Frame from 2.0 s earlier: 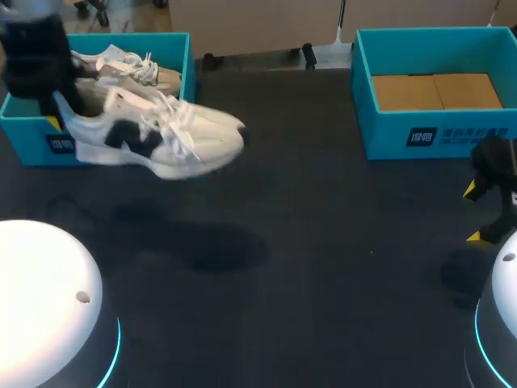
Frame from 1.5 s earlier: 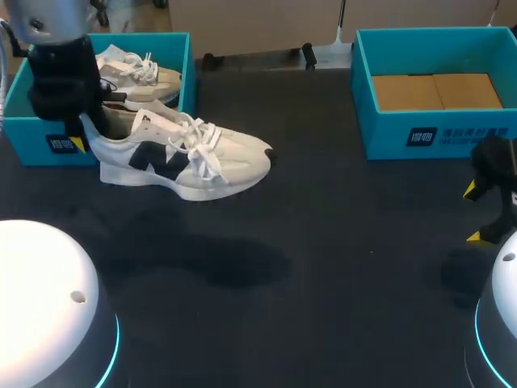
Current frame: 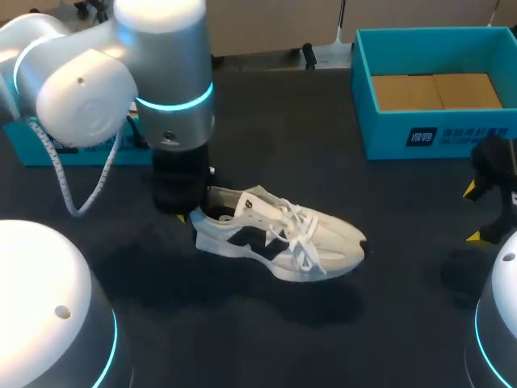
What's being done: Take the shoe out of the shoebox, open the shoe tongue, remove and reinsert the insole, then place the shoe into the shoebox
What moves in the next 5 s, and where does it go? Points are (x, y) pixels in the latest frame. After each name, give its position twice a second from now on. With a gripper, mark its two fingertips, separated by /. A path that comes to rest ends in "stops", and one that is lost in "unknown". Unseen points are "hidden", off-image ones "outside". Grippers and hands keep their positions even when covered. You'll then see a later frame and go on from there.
white sneaker with black logo: (279, 235) (303, 271) (316, 282) stops
black insole: (279, 242) (302, 276) (315, 287) stops
robot's left gripper: (196, 219)/(187, 218) (222, 252)/(213, 251) (237, 258)/(228, 257) (239, 266)/(230, 266) (245, 265)/(234, 264) (272, 252)/(229, 253) (252, 218)/(205, 237) (208, 198)/(162, 227) (180, 201)/(141, 238) (166, 206)/(143, 249) (164, 213)/(148, 256)

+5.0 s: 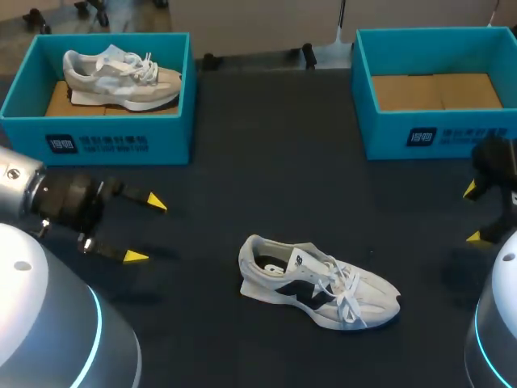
robot's left gripper: (164, 213)/(148, 256) (170, 214)/(152, 253) (183, 226)/(163, 262) (193, 229)/(174, 264) (203, 230)/(184, 264) (212, 237)/(197, 272) (222, 239)/(212, 273) (239, 240)/(227, 274) (255, 245)/(240, 278) (266, 253)/(250, 285) (277, 257)/(260, 289)

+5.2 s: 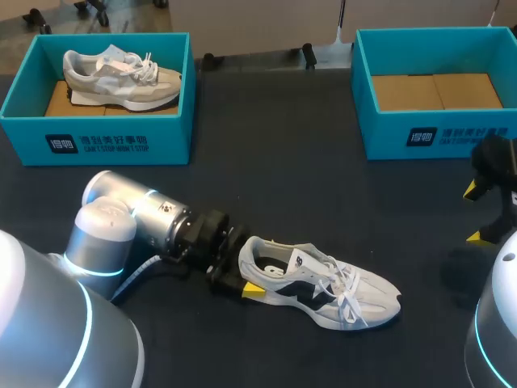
white sneaker with black logo: (319, 285) (318, 282) (315, 272) (307, 265) (300, 258) stops
black insole: (318, 289) (318, 287) (315, 276) (307, 269) (300, 262) stops
robot's left gripper: (281, 259)/(264, 292) (286, 261)/(269, 293) (282, 254)/(270, 284) (266, 245)/(260, 276) (262, 243)/(257, 274) stops
robot's right gripper: (473, 242)/(469, 202) (473, 242)/(469, 202) (473, 242)/(469, 202) (473, 242)/(469, 202) (473, 242)/(469, 202) (463, 225)/(467, 186) (406, 223)/(437, 193) (384, 213)/(425, 189) (352, 212)/(397, 190) (316, 222)/(361, 202) (284, 228)/(328, 208)

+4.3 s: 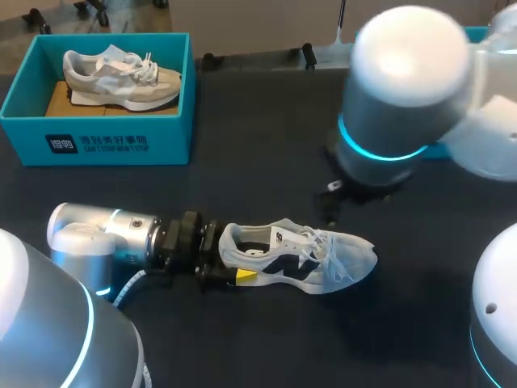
robot's right gripper: (336, 220)/(380, 199) (293, 225)/(337, 205) (274, 230)/(319, 214) (264, 235)/(308, 221) (262, 239)/(305, 226) (266, 238)/(307, 225) (272, 247)/(313, 233) (282, 247)/(323, 235) (289, 242)/(332, 234) (296, 242)/(322, 236) (307, 237)/(313, 236)

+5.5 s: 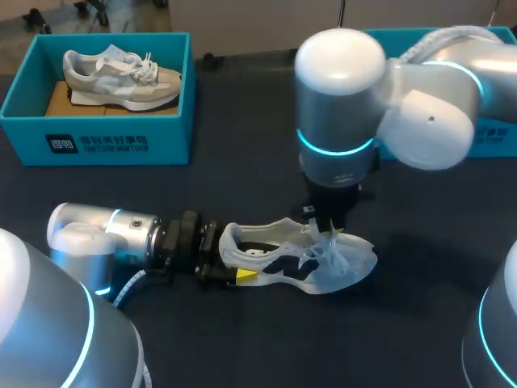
robot's right gripper: (328, 235)/(330, 235) (342, 239)/(343, 239) (352, 250)/(353, 250) (348, 256)/(360, 258) (352, 244)/(368, 244) (355, 220)/(375, 217) (344, 207)/(362, 195) (311, 218)/(320, 203) (287, 229)/(287, 229) (278, 229)/(278, 229) (263, 233)/(263, 233)

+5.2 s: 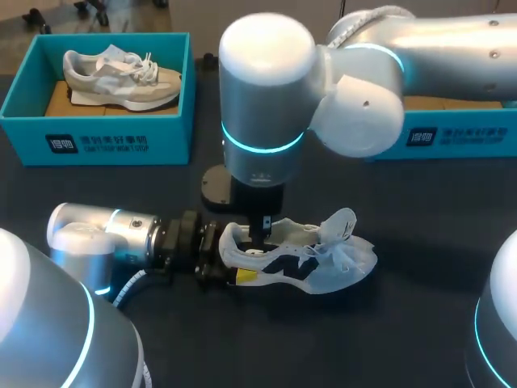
robot's right gripper: (258, 238)/(258, 238) (253, 244)/(253, 244) (261, 242)/(261, 242) (271, 247)/(271, 247) (284, 247)/(284, 247) (295, 257)/(297, 244) (297, 267)/(298, 251) (296, 271)/(296, 263) (296, 268)/(296, 265) (300, 258)/(300, 258) (301, 252)/(301, 252)

